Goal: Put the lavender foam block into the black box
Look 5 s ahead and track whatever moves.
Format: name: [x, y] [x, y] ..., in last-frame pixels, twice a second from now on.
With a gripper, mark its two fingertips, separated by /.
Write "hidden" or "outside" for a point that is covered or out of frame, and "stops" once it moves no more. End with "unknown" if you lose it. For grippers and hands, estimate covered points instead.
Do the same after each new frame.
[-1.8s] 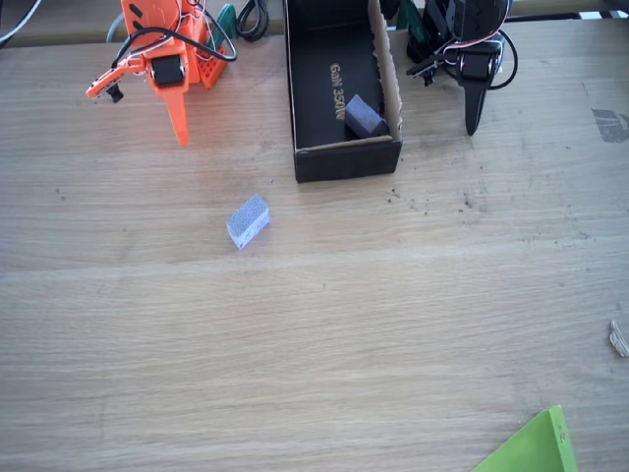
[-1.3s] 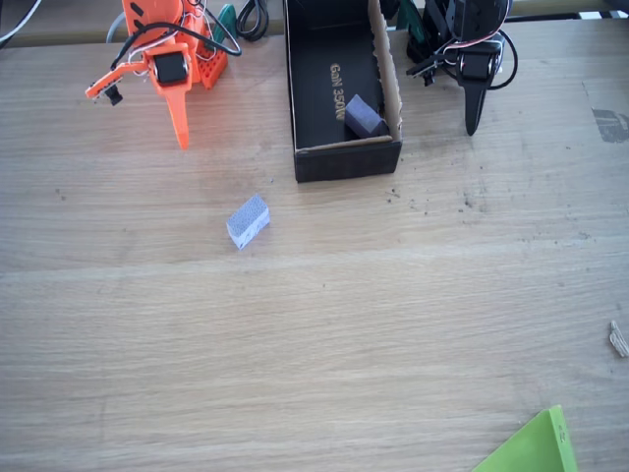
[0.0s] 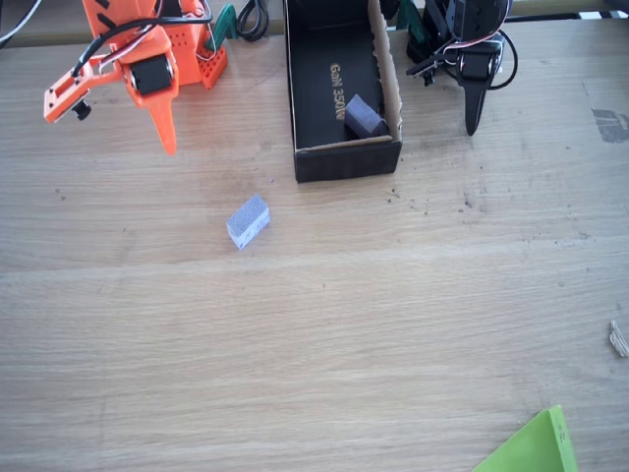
left gripper: [172, 154]/[169, 144] [183, 154]/[173, 140] [191, 153]/[176, 138] [195, 153]/[178, 139] [199, 153]/[180, 139] [221, 143]/[201, 133] [246, 132]/[224, 127] [240, 137]/[219, 133] [245, 147]/[229, 140] [247, 150]/[232, 141] [260, 175]/[231, 153]

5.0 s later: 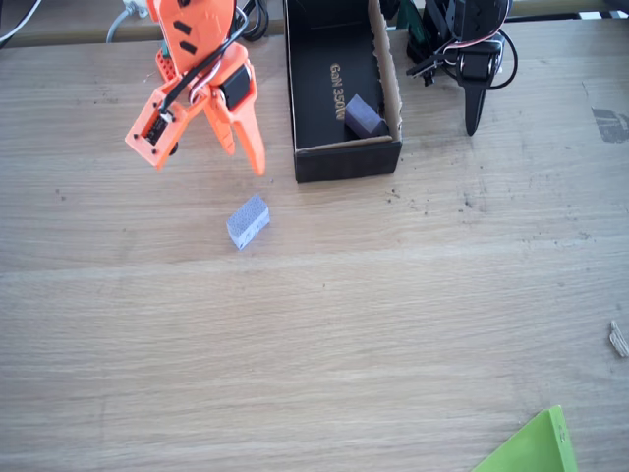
lavender foam block: [249, 221] [249, 221] [249, 221] [249, 221] [249, 221] [249, 221] [249, 221] [249, 221] [244, 218] [237, 163] [295, 97]
left gripper: [260, 175]/[231, 153] [261, 183]/[230, 159] [261, 198]/[231, 173] [260, 204]/[231, 178] [266, 211]/[235, 183] [267, 219]/[236, 190] [262, 225]/[233, 196] [257, 232]/[230, 202] [248, 228]/[233, 210] [239, 172]/[223, 154] [302, 99]/[283, 91]

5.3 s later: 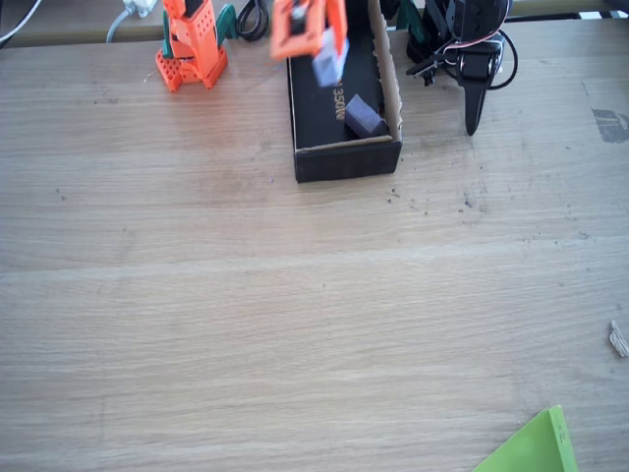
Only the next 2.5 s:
lavender foam block: [330, 57] [333, 66] [312, 126] stops
left gripper: [340, 55]/[318, 53] [350, 48]/[325, 54] [357, 53]/[323, 62] [296, 90]/[273, 92] [235, 126]/[223, 122] [186, 155]/[183, 146]

